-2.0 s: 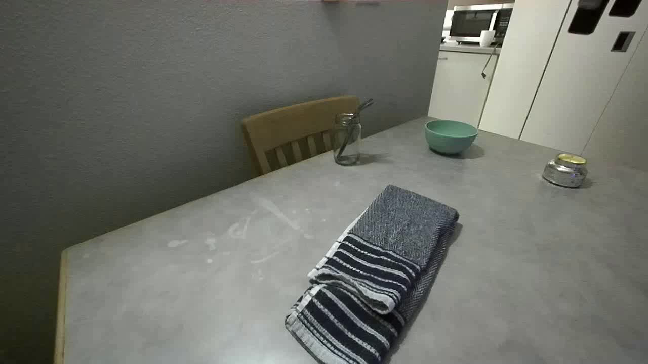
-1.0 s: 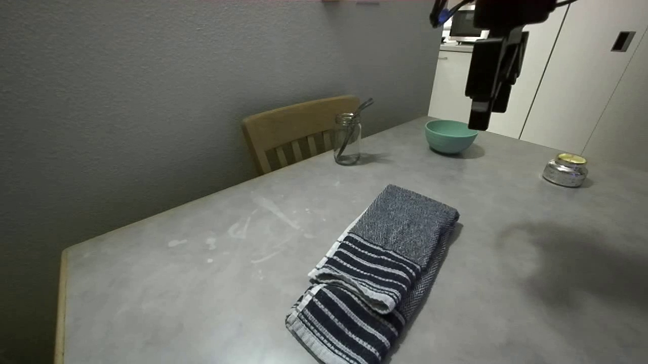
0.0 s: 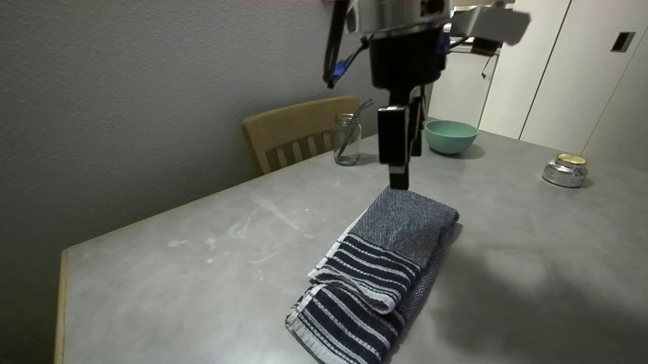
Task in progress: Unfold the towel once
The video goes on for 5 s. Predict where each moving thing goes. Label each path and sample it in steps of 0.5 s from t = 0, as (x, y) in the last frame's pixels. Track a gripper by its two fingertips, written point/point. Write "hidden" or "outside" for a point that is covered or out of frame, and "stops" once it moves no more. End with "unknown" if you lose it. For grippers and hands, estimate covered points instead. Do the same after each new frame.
gripper: (410, 155)/(399, 185) (395, 168)/(384, 200) (375, 189)/(363, 224) (355, 223)/(342, 262) (355, 236)/(336, 279) (375, 268)/(340, 321) (393, 257)/(358, 307) (390, 262)/(360, 312) (393, 258)/(365, 307) (395, 253)/(371, 298) (387, 271)/(377, 290)

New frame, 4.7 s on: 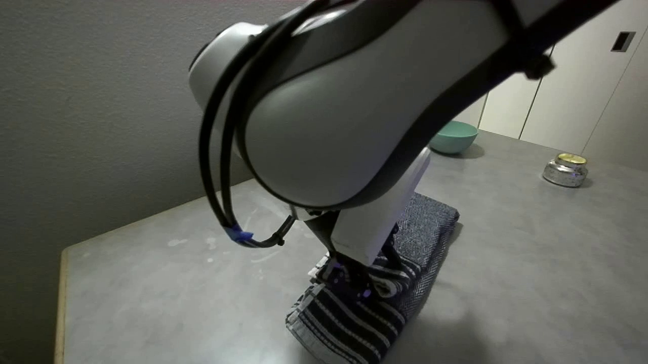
navy and white striped towel: (373, 269) (363, 268) (333, 261) (302, 254) (303, 247) (310, 242) (314, 249) (316, 260) (321, 265) (329, 261) (355, 253)
gripper: (392, 260)/(375, 294) (363, 282)/(360, 288) (296, 274)/(294, 277) (280, 256)/(278, 259) (299, 242)/(298, 245) (325, 227)/(324, 230) (327, 231)/(326, 239) (330, 246)/(330, 249) (349, 221)/(349, 224) (390, 192)/(389, 194) (455, 177)/(453, 178)

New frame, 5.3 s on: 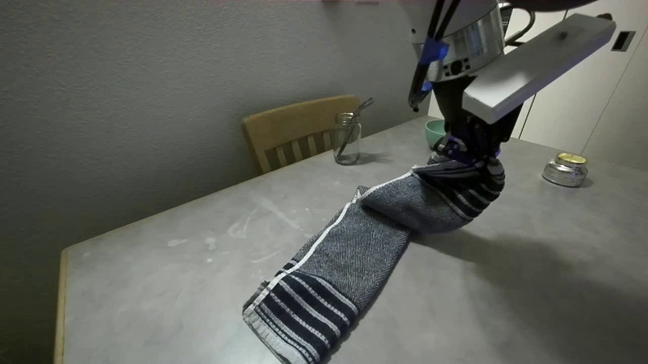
navy and white striped towel: (372, 248) (393, 248) (402, 246) (408, 240) (418, 224) (424, 215) (410, 238) stops
gripper: (486, 170)/(484, 172) (525, 166)/(522, 169) (537, 162)/(534, 164) (544, 141)/(542, 143) (521, 99)/(520, 101) (506, 97)/(506, 98) (516, 80)/(520, 85) (522, 57)/(536, 65) (510, 87)/(536, 89) (504, 119)/(532, 121) (503, 146)/(527, 148)

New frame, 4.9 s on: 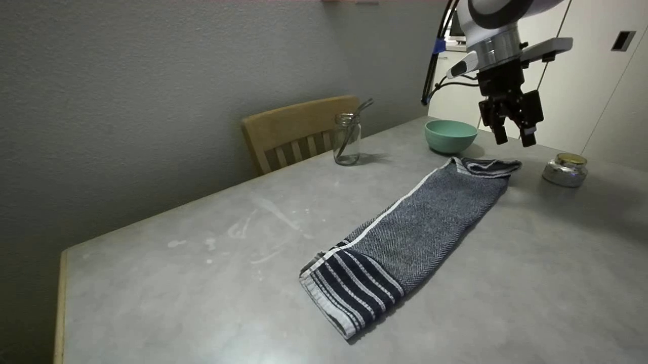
gripper: (502, 143)/(529, 145) (511, 155)/(521, 156) (515, 155)/(516, 155) (501, 158)/(501, 159) (492, 173)/(492, 173) (475, 163)/(475, 163) (476, 163)/(476, 164) (483, 158)/(486, 164) (494, 145)/(498, 158) (507, 134)/(511, 151) (501, 130)/(501, 139)

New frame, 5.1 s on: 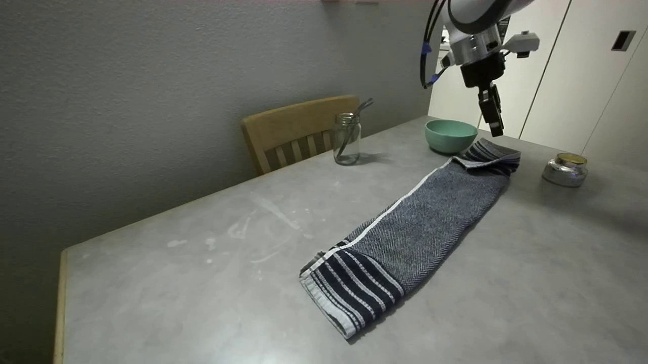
gripper: (498, 129)/(498, 135) (506, 151)/(506, 151) (514, 173)/(514, 173) (499, 163)/(499, 164) (494, 166)/(494, 166) (495, 163)/(495, 163) (497, 163)/(497, 163) (506, 144)/(506, 145) (504, 141)/(504, 141) (504, 140)/(504, 140) (503, 162)/(503, 162)

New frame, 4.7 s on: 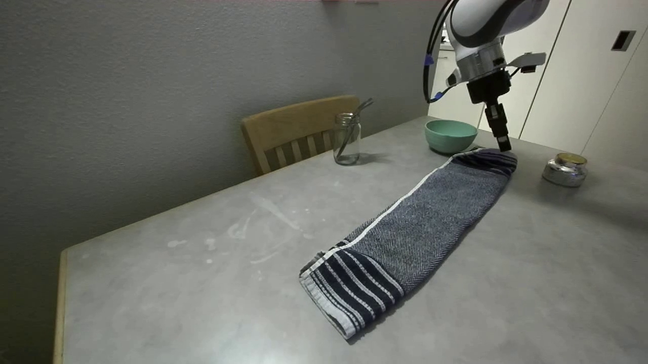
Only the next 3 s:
gripper: (506, 150)/(506, 150) (496, 163)/(496, 163) (482, 157)/(482, 157) (500, 147)/(500, 148) (499, 140)/(499, 140) (494, 138)/(496, 142) (491, 126)/(501, 144)

